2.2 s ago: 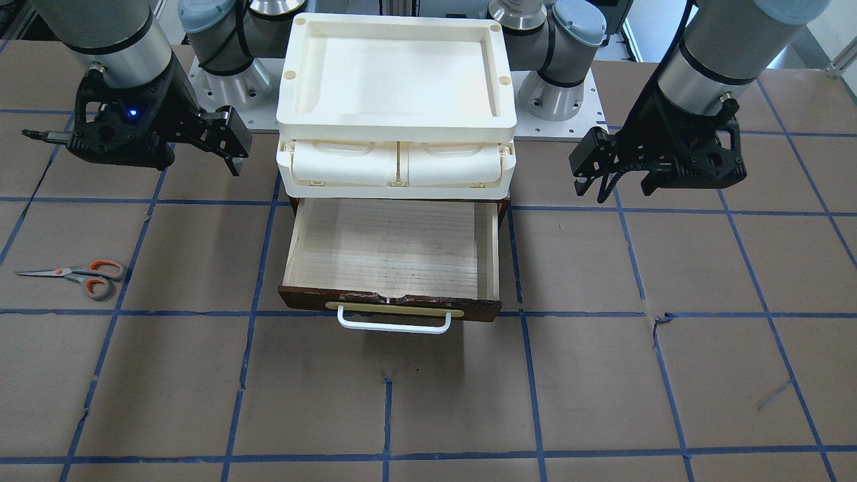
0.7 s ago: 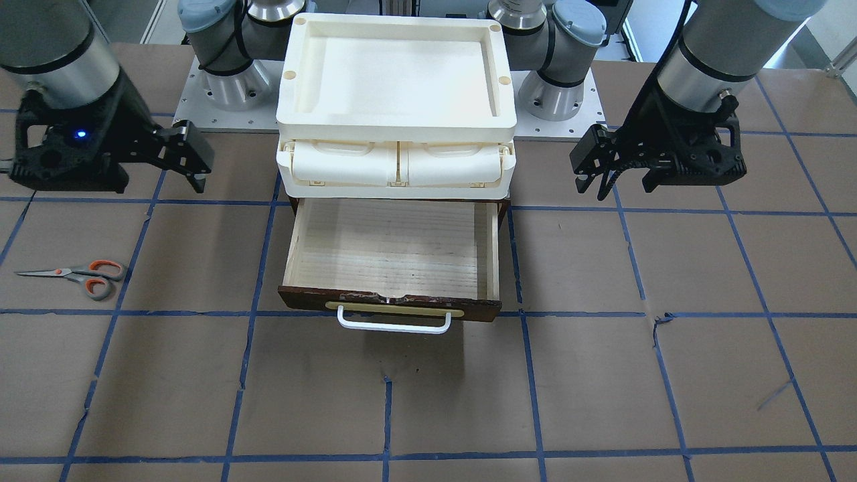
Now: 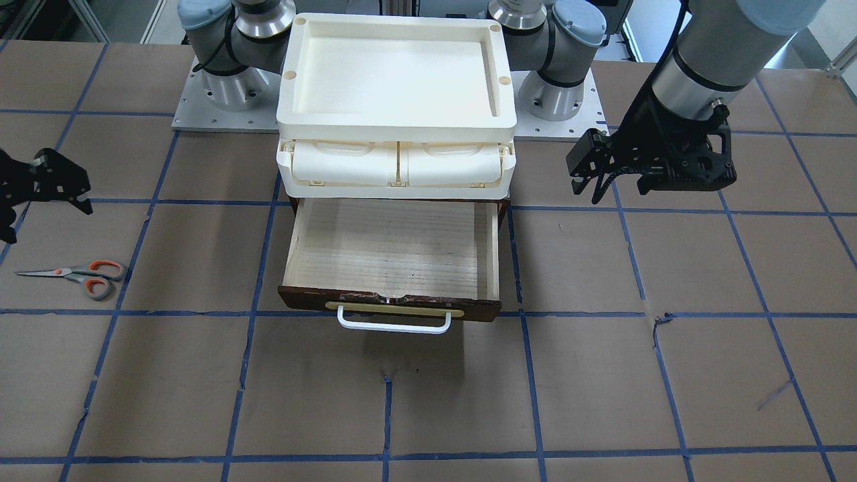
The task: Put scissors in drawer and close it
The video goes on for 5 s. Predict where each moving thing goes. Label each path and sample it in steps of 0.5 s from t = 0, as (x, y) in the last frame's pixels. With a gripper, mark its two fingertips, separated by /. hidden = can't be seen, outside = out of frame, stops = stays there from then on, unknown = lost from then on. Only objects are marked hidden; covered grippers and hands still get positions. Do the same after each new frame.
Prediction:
robot's right gripper: (65, 225)/outside (44, 238)/outside (55, 239)/(27, 285) (76, 243)/(55, 286) (82, 249)/(66, 291) (79, 251)/(65, 292) (79, 252)/(67, 287) (81, 260)/(74, 282) (78, 265)/(73, 279) (52, 270)/(44, 284) (52, 268)/(41, 285)

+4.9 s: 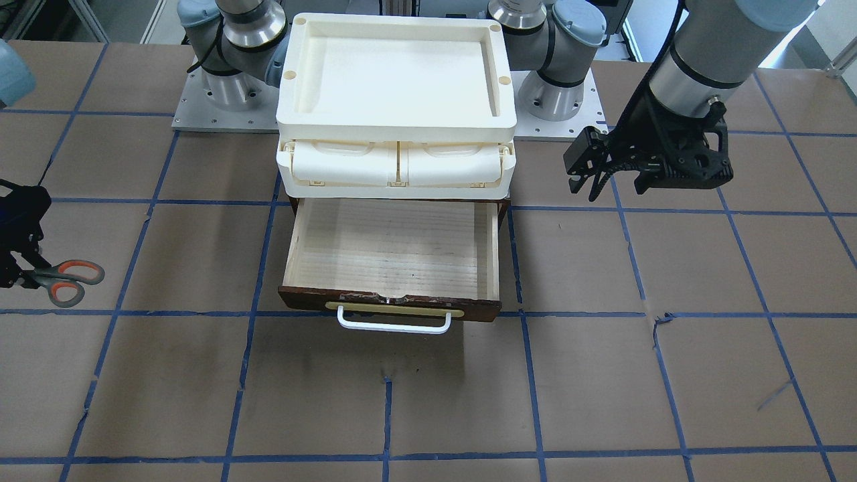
orange-handled scissors: (50, 280) (154, 269) (240, 262) (295, 260) (349, 259) (396, 261) (403, 262) stops
robot's right gripper: (46, 270)/(36, 286) (116, 261)/(105, 280) (254, 244)/(248, 262) (329, 243)/(325, 261) (381, 248)/(378, 266) (401, 248)/(400, 265) (402, 249)/(401, 265) (400, 250)/(398, 266) (400, 252)/(399, 268) (400, 248)/(398, 267) (402, 240)/(398, 271)

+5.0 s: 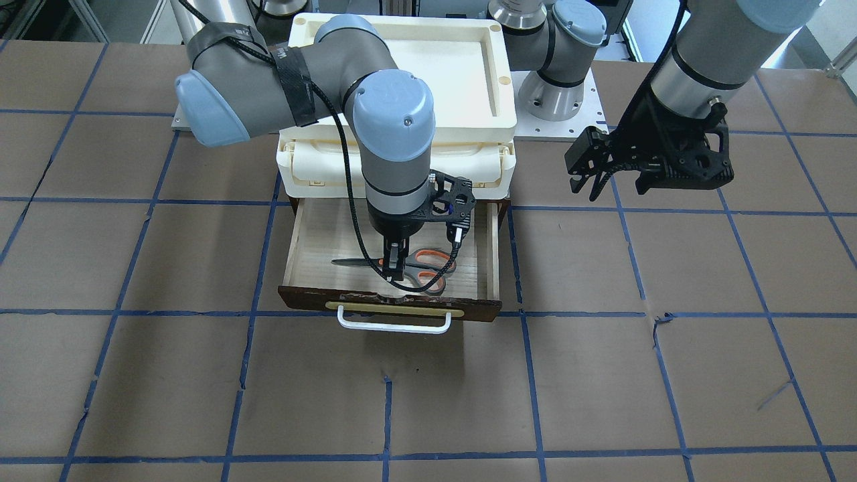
robot's left gripper: (636, 189)/(576, 189) (635, 188)/(575, 188) (634, 187)/(574, 186) (636, 188)/(576, 186) (640, 193)/(579, 192) (649, 234)/(586, 234) (591, 323)/(533, 322) (559, 364)/(505, 365) (533, 349)/(479, 350) (531, 314)/(478, 314) (532, 312)/(479, 311)
robot's right gripper: (402, 240)/(398, 272) (376, 226)/(360, 263) (264, 205)/(215, 238) (232, 182)/(156, 194) (215, 155)/(140, 150) (208, 157)/(136, 150) (213, 160)/(142, 155) (219, 160)/(149, 159) stops

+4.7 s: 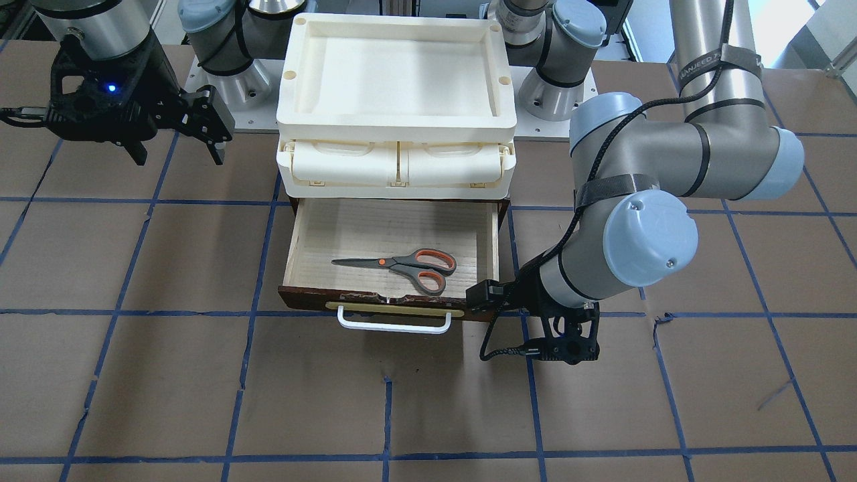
orange-handled scissors: (400, 268) (400, 268) (400, 268) (403, 264) (406, 256) (407, 245) (408, 234) (408, 225) hidden hidden hidden
wooden drawer with white handle: (392, 260) (392, 260) (392, 260) (396, 256) (400, 248) (401, 239) (401, 229) (402, 220) (401, 211) (401, 201) (400, 196)
robot's left gripper: (531, 308)/(478, 308) (534, 325)/(480, 322) (529, 324)/(477, 320) (527, 313)/(476, 310) (526, 298)/(476, 295) (524, 286)/(474, 283) (524, 270)/(474, 267) (524, 251)/(475, 248) (521, 244)/(473, 240) (518, 225)/(469, 222) (517, 213)/(469, 210)

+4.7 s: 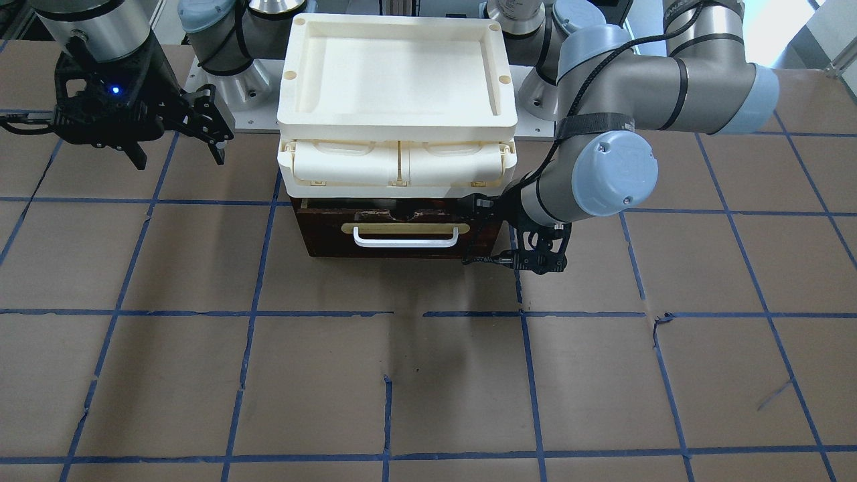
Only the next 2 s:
robot's left gripper: (518, 216)/(469, 213) (516, 212)/(468, 209) (531, 235)/(479, 230) (598, 241)/(534, 239) (675, 207)/(606, 209)

